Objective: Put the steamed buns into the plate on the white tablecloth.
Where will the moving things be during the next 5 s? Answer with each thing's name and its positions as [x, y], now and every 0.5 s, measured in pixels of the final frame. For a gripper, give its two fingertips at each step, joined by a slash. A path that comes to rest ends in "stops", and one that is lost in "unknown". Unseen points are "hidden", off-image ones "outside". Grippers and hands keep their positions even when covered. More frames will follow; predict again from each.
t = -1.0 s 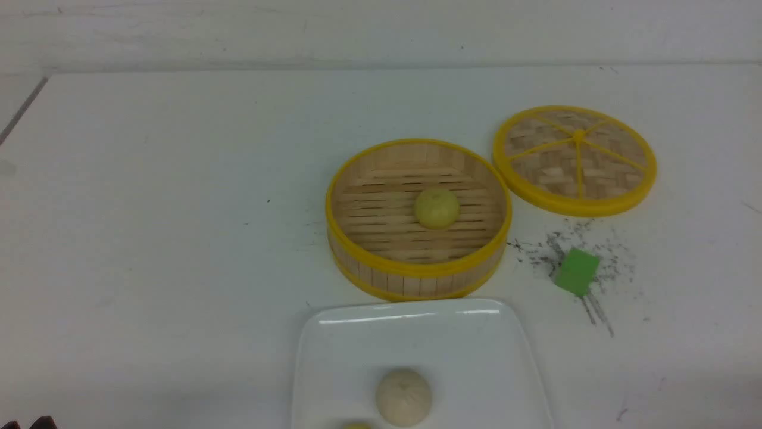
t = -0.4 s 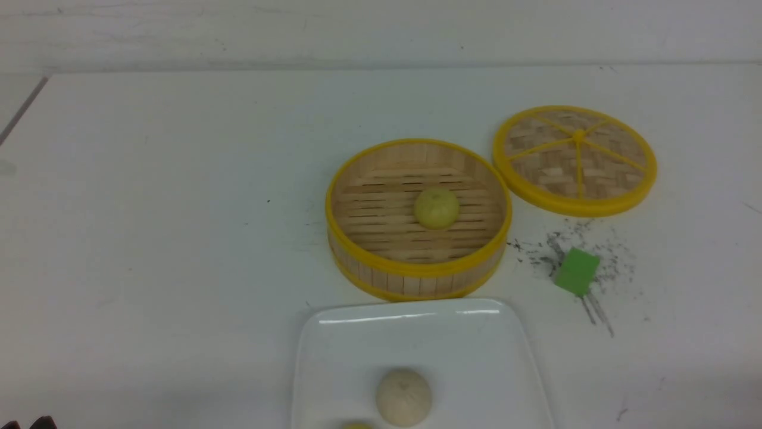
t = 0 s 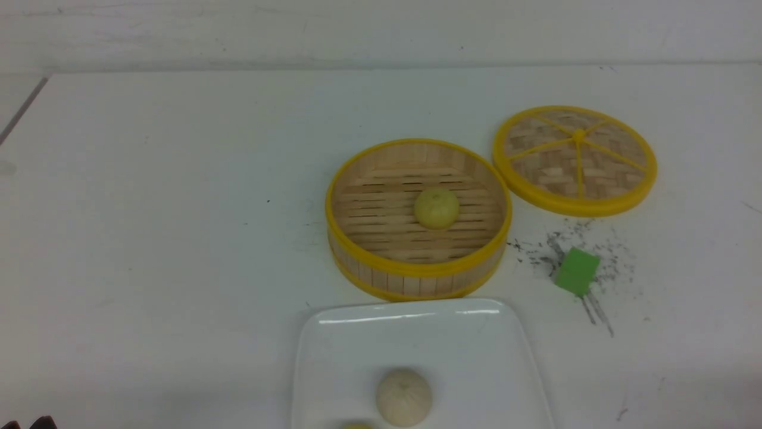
yellow steamed bun: [437, 207] [437, 207] [437, 207] [437, 207] [437, 207] [437, 207] [454, 198] [492, 338] [489, 411] [488, 418] [488, 418]
robot's right gripper: outside outside outside outside [490, 242]/[519, 237] [422, 192]/[457, 186] [444, 194]/[446, 193] [491, 297]/[495, 295] outside/[489, 397] [565, 281]/[593, 256] [742, 331]/[742, 331]

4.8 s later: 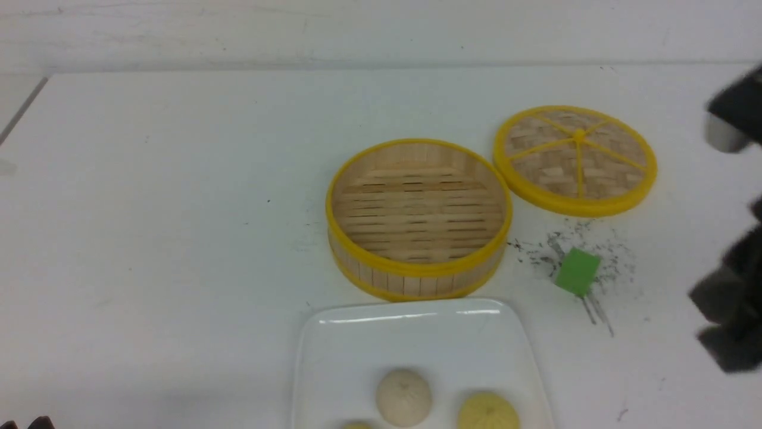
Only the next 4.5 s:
robot's right gripper: [695, 294]/[696, 294] [741, 329]/[741, 329] [743, 325]/[744, 324] [743, 330]/[744, 328] outside outside outside outside stops

